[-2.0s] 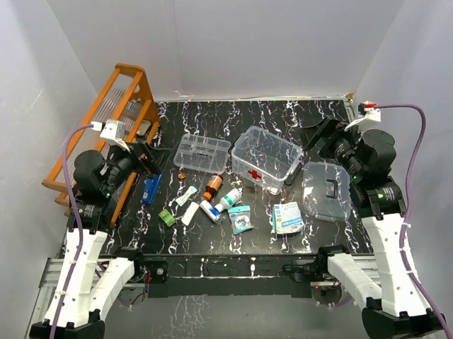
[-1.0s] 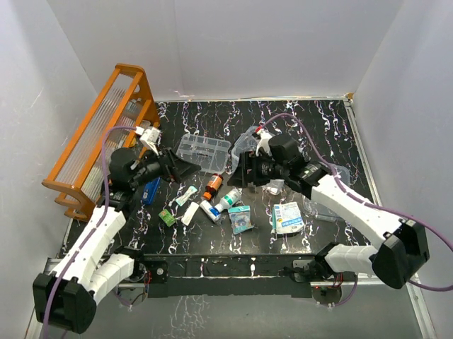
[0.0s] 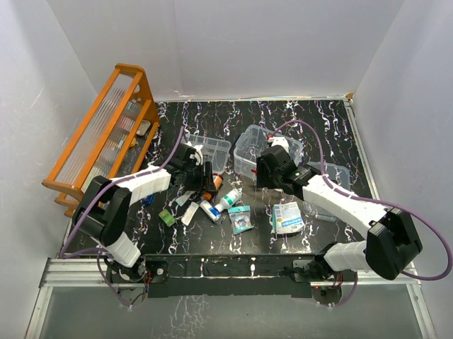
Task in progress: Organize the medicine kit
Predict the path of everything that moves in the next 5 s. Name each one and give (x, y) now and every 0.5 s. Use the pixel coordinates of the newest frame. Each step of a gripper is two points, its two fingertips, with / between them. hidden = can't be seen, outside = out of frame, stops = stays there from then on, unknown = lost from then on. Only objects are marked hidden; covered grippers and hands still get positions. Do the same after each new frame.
brown bottle with orange cap: (213, 186) (214, 186) (215, 182) (216, 175) (213, 195) (210, 196) (210, 195) (215, 181) (230, 149) hidden hidden
robot's left gripper: (203, 189)/(215, 189) (206, 188)/(215, 189) (205, 189)/(213, 192) (205, 176)/(211, 183) (204, 182)/(208, 190) (179, 157)/(195, 166) (171, 154)/(190, 160) (169, 155)/(190, 160) (173, 157)/(194, 163) (181, 162)/(202, 167) (185, 164)/(205, 170)
robot's right gripper: (259, 181)/(274, 180) (242, 182)/(257, 178) (237, 183)/(252, 176) (232, 182)/(246, 176) (224, 176)/(238, 170) (215, 194)/(230, 187) (208, 200)/(218, 195) (209, 189)/(219, 185) (248, 148)/(259, 151) (252, 153)/(262, 157) (240, 156)/(249, 160)

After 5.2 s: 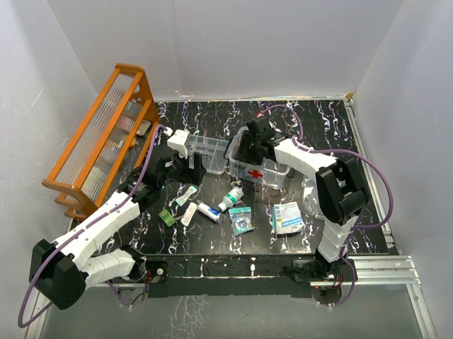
white bottle with green label: (231, 198) (231, 198) (231, 198) (231, 198) (231, 198) (231, 198) (232, 199) (230, 200) (231, 194) (233, 185) (233, 184)
robot's left gripper: (186, 164)/(206, 169) (185, 163)/(205, 169) (186, 163)/(205, 169) (197, 171)/(214, 176) (215, 201)/(226, 205) (217, 203)/(227, 207) (220, 203)/(226, 206) (218, 193)/(221, 199) (224, 183)/(227, 188) (223, 176)/(226, 178) (224, 176)/(228, 177)
robot's right gripper: (236, 158)/(245, 162) (233, 161)/(245, 166) (233, 164)/(243, 168) (238, 147)/(253, 151) (249, 177)/(260, 177) (252, 165)/(261, 165) (255, 163)/(264, 163) (246, 171)/(256, 167) (232, 191)/(241, 177) (230, 192)/(238, 175) (227, 191)/(230, 183)

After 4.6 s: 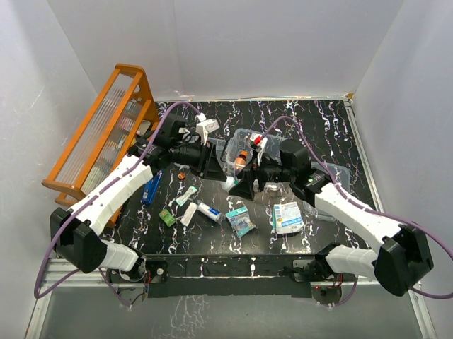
brown bottle with orange cap: (241, 161) (241, 161) (241, 161) (241, 161) (240, 160) (237, 159) (237, 159) (237, 159) (235, 160) (231, 163) (229, 164)
white bottle with green label: (233, 185) (233, 184) (248, 145) hidden hidden hidden hidden (248, 165) (246, 166) (242, 169) (239, 171)
clear box with red cross: (257, 159) (257, 159) (257, 159) (257, 159) (257, 159) (256, 159) (256, 159) (256, 159) (253, 160) (249, 163) (247, 164)
robot's left gripper: (223, 176)/(227, 178) (224, 175)/(228, 177) (169, 153)/(189, 151) (173, 163)/(192, 163) (173, 163)/(192, 162) (171, 164)/(191, 164) (171, 164)/(191, 164) (171, 164)/(191, 164) (172, 164)/(191, 165) (172, 165)/(192, 165) (177, 168)/(196, 168)
robot's right gripper: (228, 191)/(236, 176) (227, 190)/(230, 182) (240, 152)/(251, 151) (252, 153)/(263, 157) (247, 164)/(257, 168) (242, 164)/(254, 169) (240, 161)/(255, 168) (239, 156)/(255, 163) (240, 154)/(254, 161) (232, 157)/(247, 166) (232, 159)/(247, 169)

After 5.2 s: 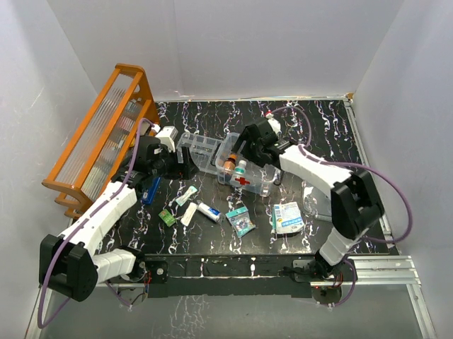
white and blue gauze packet: (288, 218) (288, 218) (288, 218) (288, 218) (288, 218) (288, 218) (288, 218) (288, 218) (286, 218) (272, 201) (242, 156)
robot's left gripper: (181, 168)/(198, 169) (193, 167)/(208, 166) (207, 167)/(217, 164) (215, 166)/(221, 163) (211, 166)/(221, 163) (195, 160)/(208, 159) (189, 164)/(204, 163) (188, 163)/(203, 162) (188, 163)/(203, 162) (188, 163)/(203, 162) (203, 151)/(217, 147)
robot's right gripper: (234, 150)/(250, 159) (264, 163)/(283, 170) (274, 176)/(285, 180) (279, 166)/(284, 167) (277, 157)/(293, 161) (285, 189)/(299, 194) (274, 214)/(289, 216) (276, 216)/(289, 215) (281, 214)/(284, 214) (260, 198)/(263, 198) (240, 152)/(241, 152)

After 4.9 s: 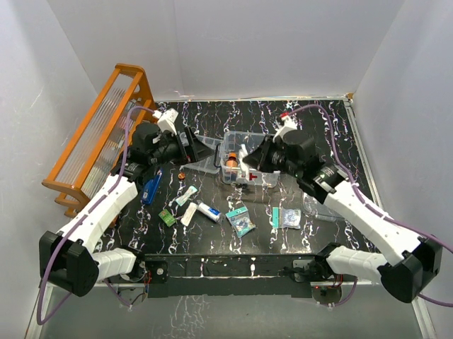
white and blue gauze packet: (244, 161) (229, 134) (227, 129) (231, 132) (252, 139) (262, 158) (259, 155) (260, 165) (260, 170) stops
robot's left gripper: (199, 154)/(214, 151) (214, 135)/(220, 127) (219, 122)/(217, 121) (220, 124)/(220, 124) (243, 131)/(244, 130) (256, 153)/(257, 153) (254, 148)/(255, 148) (254, 160)/(258, 159) (248, 159)/(256, 159) (230, 145)/(241, 146) (206, 169)/(218, 171)
robot's right gripper: (244, 159)/(245, 159) (232, 126)/(232, 127) (234, 122)/(233, 123) (247, 123)/(253, 130) (280, 144)/(295, 155) (292, 146)/(308, 158) (292, 146)/(308, 158) (292, 147)/(308, 159) (292, 150)/(308, 162) (294, 173)/(310, 185) (294, 204)/(309, 216)

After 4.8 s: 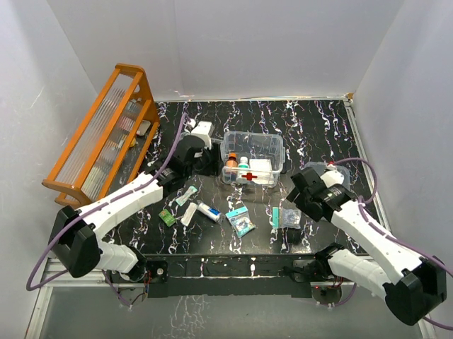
clear bag with teal strip: (286, 218) (286, 218) (285, 214) (284, 207) (281, 178) (264, 166) (250, 165) (247, 167) (249, 161) (259, 156) (262, 162)
robot's left gripper: (211, 161)/(223, 163) (205, 166)/(217, 168) (205, 166)/(217, 168) (209, 169)/(222, 171) (234, 167)/(245, 169) (239, 139)/(251, 139) (244, 159)/(250, 158) (245, 162)/(248, 162) (246, 156)/(247, 156) (255, 150)/(256, 150) (261, 158)/(263, 158)
robot's right gripper: (293, 199)/(309, 211) (297, 215)/(305, 222) (292, 216)/(298, 221) (292, 213)/(295, 215) (289, 181)/(292, 183) (268, 158)/(271, 158) (253, 157)/(255, 156) (251, 160)/(253, 158) (255, 157)/(268, 153) (277, 147)/(293, 147) (279, 150)/(296, 151)

